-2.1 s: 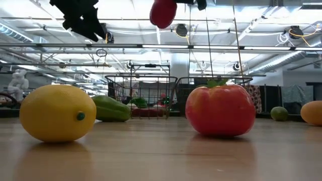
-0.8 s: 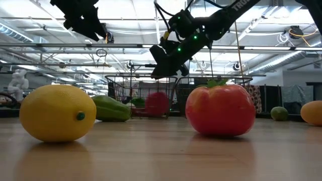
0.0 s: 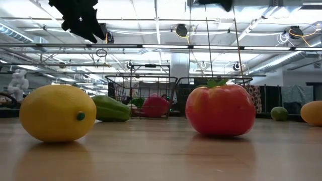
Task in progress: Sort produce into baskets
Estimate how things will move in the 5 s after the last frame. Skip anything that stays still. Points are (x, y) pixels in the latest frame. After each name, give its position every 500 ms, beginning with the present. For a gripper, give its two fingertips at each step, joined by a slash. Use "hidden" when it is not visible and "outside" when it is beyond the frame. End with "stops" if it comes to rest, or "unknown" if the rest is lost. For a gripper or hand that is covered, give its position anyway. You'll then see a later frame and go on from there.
robot's left gripper: (97, 42)/(104, 38) (108, 37)/(115, 33) (109, 38)/(115, 33) (109, 39)/(114, 32) (109, 38)/(113, 31) (111, 36)/(114, 29) (110, 36)/(114, 29) (110, 36)/(114, 29) (110, 36)/(114, 29) (110, 37)/(114, 29) (99, 46)/(103, 42)
robot's right gripper: outside/(198, 3) outside outside outside outside outside outside outside outside outside (206, 43)/(211, 46)

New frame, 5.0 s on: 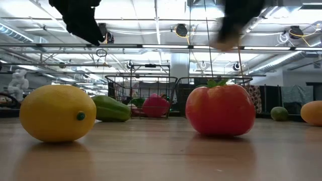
small beige vegetable: (224, 43) (165, 44) (161, 68) hidden hidden hidden hidden hidden hidden hidden hidden
robot's left gripper: (99, 45)/(104, 41) (84, 51)/(90, 52) (83, 46)/(90, 50) (94, 40)/(100, 45) (96, 40)/(101, 45) (105, 39)/(110, 41) (122, 64)/(121, 62) (119, 82)/(115, 88) (88, 82)/(79, 86) (69, 74)/(52, 74) (72, 84)/(62, 93)
robot's right gripper: (217, 44)/(222, 48) (155, 46)/(160, 42) (153, 69)/(158, 70) (151, 83)/(157, 83) (154, 60)/(159, 63) (194, 49)/(194, 54) (199, 58)/(198, 68) (188, 56)/(190, 62) (149, 78)/(154, 81) (122, 93)/(131, 90) (120, 110)/(129, 102)

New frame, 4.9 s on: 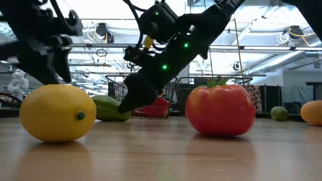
green chayote: (108, 109) (108, 108) (107, 108) (105, 108) (104, 108) (105, 108) (112, 71) (127, 50) (142, 61) (143, 73) (137, 91)
robot's left gripper: (70, 82)/(60, 91) (81, 91)/(72, 99) (82, 96)/(71, 101) (85, 96)/(77, 101) (86, 96)/(78, 101) (80, 86)/(72, 89) (79, 57)/(72, 54) (82, 48)/(77, 45) (82, 48)/(77, 46) (79, 53)/(74, 51) (94, 40)/(93, 40)
robot's right gripper: (119, 110)/(129, 102) (118, 110)/(126, 105) (117, 111)/(126, 106) (112, 111)/(120, 108) (113, 113)/(120, 110) (115, 114)/(121, 111) (118, 84)/(123, 84) (140, 35)/(145, 37) (146, 69)/(151, 68) (149, 76)/(153, 75) (150, 77)/(154, 76)

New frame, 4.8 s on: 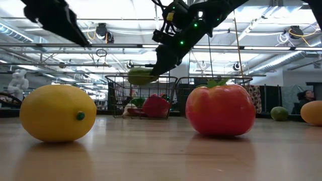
green chayote: (143, 76) (130, 105) stops
golden yellow fruit: hidden hidden hidden hidden hidden hidden hidden hidden hidden (88, 94) (98, 49)
robot's left gripper: (89, 44)/(86, 45) (94, 49)/(93, 47) (96, 43)/(103, 49) (86, 66)/(95, 70) (85, 85)/(94, 88) (80, 100)/(90, 103) (80, 102)/(88, 106) (79, 104)/(86, 107) (77, 107)/(82, 110) (77, 100)/(81, 102) (100, 53)/(100, 46)
robot's right gripper: (150, 77)/(154, 75) (152, 65)/(157, 66) outside/(182, 8) outside outside outside outside outside outside outside outside

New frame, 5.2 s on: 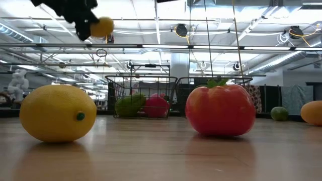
golden yellow fruit: (101, 27) (101, 20) (102, 15) (106, 18) (110, 22) (117, 28) (126, 36) (147, 43) (185, 65) (207, 83) hidden
robot's left gripper: (102, 35)/(98, 23) (105, 15)/outside (105, 25)/(93, 10) (111, 26)/(100, 13) (115, 31)/(104, 18) (115, 30)/(104, 17) (119, 29)/(109, 14) (109, 23)/(105, 10) (108, 28)/(104, 16) (111, 33)/(107, 21) (108, 44)/(104, 31)
robot's right gripper: outside/(156, 1) (118, 3)/outside (108, 13)/(109, 3) (108, 18)/(108, 7) (111, 22)/(110, 14) (113, 25)/(111, 18) (114, 26)/(113, 19) (147, 46)/(144, 39) (197, 64)/(198, 61) (204, 87)/(206, 84) (199, 75)/(203, 76)

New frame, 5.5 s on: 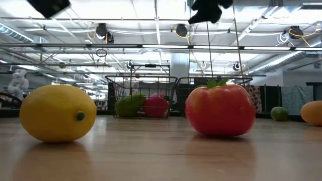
robot's left gripper: (56, 3)/outside outside outside outside outside outside outside outside outside outside outside
robot's right gripper: (191, 11)/(188, 23) outside/(182, 2) outside/(173, 7) outside outside stops

